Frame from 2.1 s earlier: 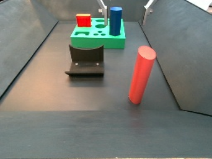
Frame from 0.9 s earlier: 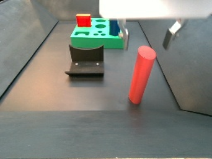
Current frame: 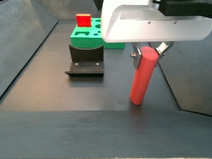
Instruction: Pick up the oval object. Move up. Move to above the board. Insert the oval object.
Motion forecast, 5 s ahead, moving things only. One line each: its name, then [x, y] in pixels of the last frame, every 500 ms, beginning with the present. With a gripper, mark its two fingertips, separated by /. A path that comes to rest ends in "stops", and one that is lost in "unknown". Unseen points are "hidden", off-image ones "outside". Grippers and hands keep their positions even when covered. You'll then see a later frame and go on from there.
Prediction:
red oval peg: [143, 76] [144, 74] [145, 67] [150, 52] [155, 36] [159, 20] [147, 12] [133, 7] [126, 3] [121, 0] hidden
gripper: [137, 66]/[152, 65] [137, 65]/[152, 64] [138, 59]/[153, 58] [142, 38]/[160, 39] [148, 11]/[170, 13] outside outside outside outside outside outside

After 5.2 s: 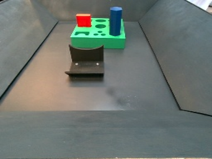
red oval peg: hidden hidden hidden hidden hidden hidden hidden [109, 1] [107, 2] [104, 3] [101, 4]

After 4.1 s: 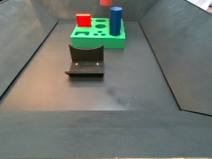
red oval peg: [106, 2] [103, 3] [100, 4] [100, 5] [100, 5] [101, 6] [101, 8] [102, 9] [102, 9] stops
gripper: outside outside outside outside outside outside outside outside/[103, 0] outside/[106, 1] [104, 1]/[105, 3] [102, 5]/[103, 8]

